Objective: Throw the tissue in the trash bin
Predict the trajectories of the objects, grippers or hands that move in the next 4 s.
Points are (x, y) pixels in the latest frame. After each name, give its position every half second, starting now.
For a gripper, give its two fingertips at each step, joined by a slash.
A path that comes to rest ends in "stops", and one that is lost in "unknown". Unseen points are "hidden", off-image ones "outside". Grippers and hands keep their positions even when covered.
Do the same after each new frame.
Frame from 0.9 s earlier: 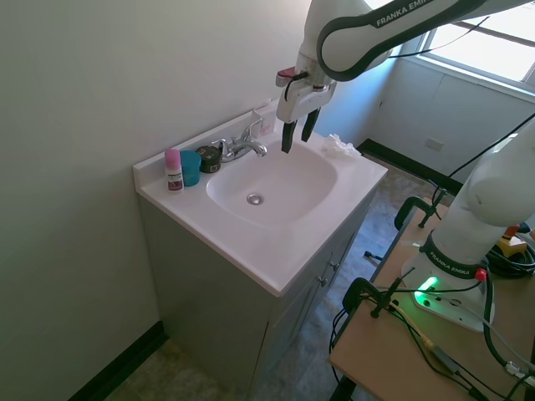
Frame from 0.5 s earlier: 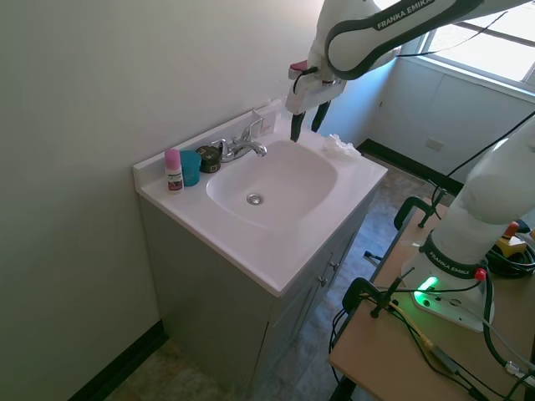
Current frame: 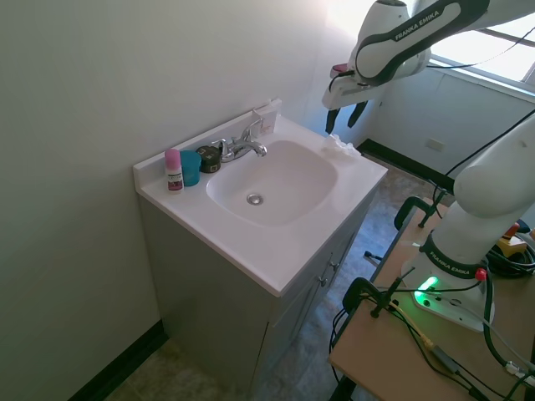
crumpled white tissue: (339, 147) (339, 147) (340, 147) (340, 148) (342, 145) (354, 120) (349, 119) (344, 132) hidden
robot gripper: (329, 134)/(350, 127) (326, 144)/(346, 138) (327, 146)/(343, 141) (328, 147)/(340, 143) (330, 145)/(338, 141) (344, 118)/(349, 116) (341, 117)/(345, 116) (335, 129)/(341, 129) (332, 127)/(344, 127)

